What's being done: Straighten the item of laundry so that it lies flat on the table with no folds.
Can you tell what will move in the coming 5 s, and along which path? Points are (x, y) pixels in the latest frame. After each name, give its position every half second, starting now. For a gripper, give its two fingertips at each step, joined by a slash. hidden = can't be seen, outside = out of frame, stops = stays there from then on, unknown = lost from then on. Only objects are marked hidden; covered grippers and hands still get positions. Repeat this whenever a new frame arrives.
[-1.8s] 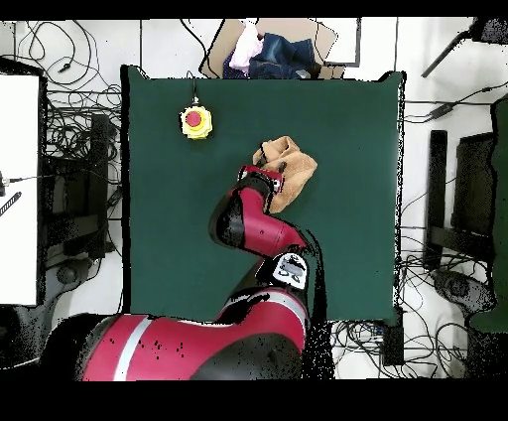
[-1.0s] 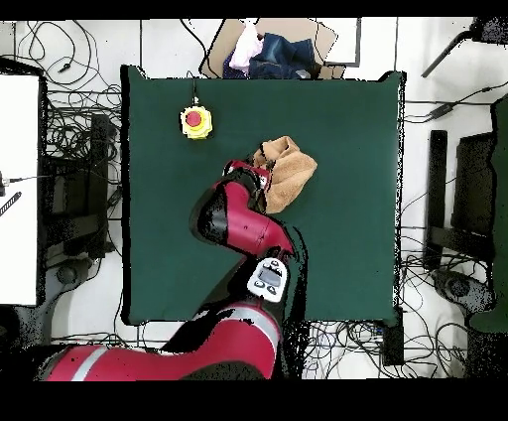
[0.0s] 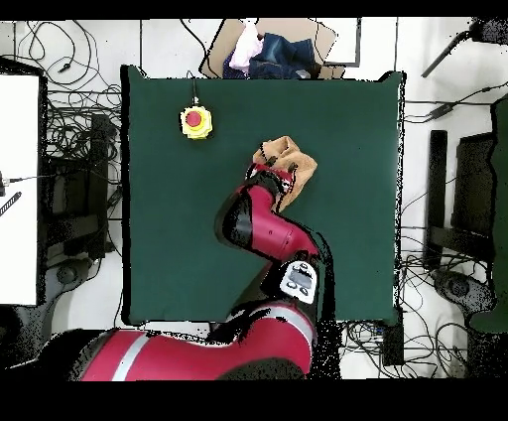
gripper: (276, 158)/(290, 162) (262, 161)/(276, 164) (251, 163)/(264, 166) (257, 161)/(271, 164) (277, 148)/(291, 151) (303, 131)/(319, 133) (294, 117)/(310, 119) (285, 116)/(301, 118) (287, 122)/(303, 124) (287, 158)/(302, 160) (276, 175)/(291, 178)

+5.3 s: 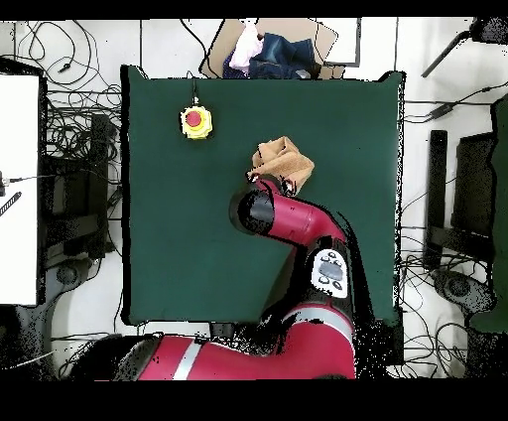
gripper: (270, 177)/(284, 179) (254, 172)/(268, 175) (251, 171)/(265, 174) (253, 172)/(267, 175) (244, 177)/(258, 180) (239, 180)/(252, 183) (239, 179)/(253, 181) (255, 168)/(269, 171) (269, 160)/(283, 164) (260, 160)/(275, 163) (259, 161)/(260, 161)

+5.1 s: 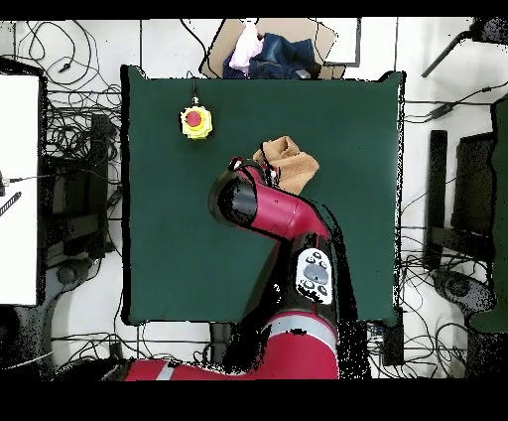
tan towel: (283, 172) (283, 172) (283, 172) (283, 172) (283, 172) (283, 172) (283, 172) (283, 172) (280, 171) (271, 169) (261, 166)
gripper: (260, 161)/(260, 161) (263, 162)/(263, 162) (257, 159)/(272, 163) (258, 159)/(272, 163) (259, 163)/(273, 166) (261, 163)/(275, 167) (268, 165)/(268, 165) (268, 164)/(268, 164) (262, 165)/(262, 165) (254, 170)/(254, 170) (256, 167)/(256, 167)

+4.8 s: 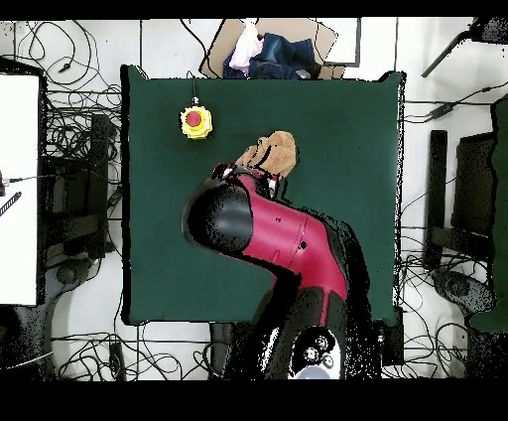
tan towel: (265, 168) (256, 164) (243, 189) (243, 195) (263, 198) (275, 224) (265, 223) (259, 222) (245, 245) (210, 249) (214, 272)
gripper: (255, 169)/(255, 169) (247, 168)/(247, 168) (224, 197)/(224, 197) (229, 196)/(229, 196) (276, 202)/(276, 202) (293, 230)/(293, 230) (288, 230)/(288, 230) (274, 230)/(274, 230) (225, 267)/(225, 267) (194, 285)/(194, 285) (179, 302)/(179, 302)

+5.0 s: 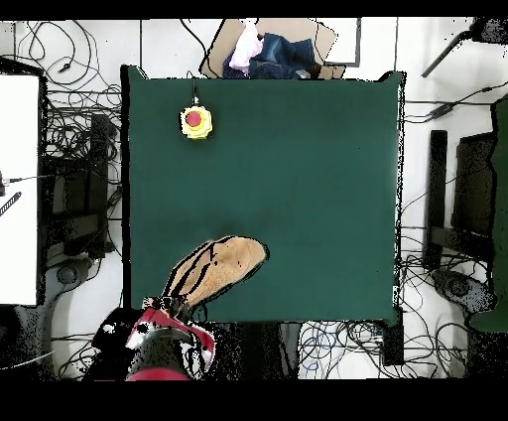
tan towel: (214, 272) (209, 265) (264, 259) (287, 254) (306, 207) (306, 193) (296, 195) (263, 187) (236, 179) (241, 178) (242, 178)
gripper: (179, 302)/(179, 302) (197, 297)/(197, 297) (264, 280)/(264, 280) (302, 273)/(302, 273) (342, 202)/(342, 202) (314, 198)/(314, 198) (285, 199)/(285, 199) (217, 196)/(217, 196) (185, 185)/(185, 185) (199, 185)/(199, 185) (208, 169)/(208, 169)

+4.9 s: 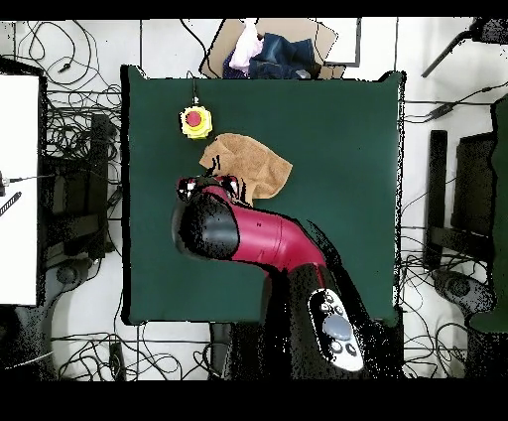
tan towel: (244, 178) (237, 181) (232, 183) (234, 182) (236, 182) (231, 183) (231, 184) (232, 184) (230, 185) (225, 186) (221, 187)
gripper: (210, 174)/(210, 174) (191, 168)/(191, 168) (172, 182)/(172, 182) (182, 179)/(182, 179) (188, 180)/(188, 180) (168, 192)/(168, 192) (170, 201)/(170, 201) (171, 206)/(171, 206) (170, 208)/(170, 208) (154, 214)/(154, 214) (141, 213)/(155, 218)

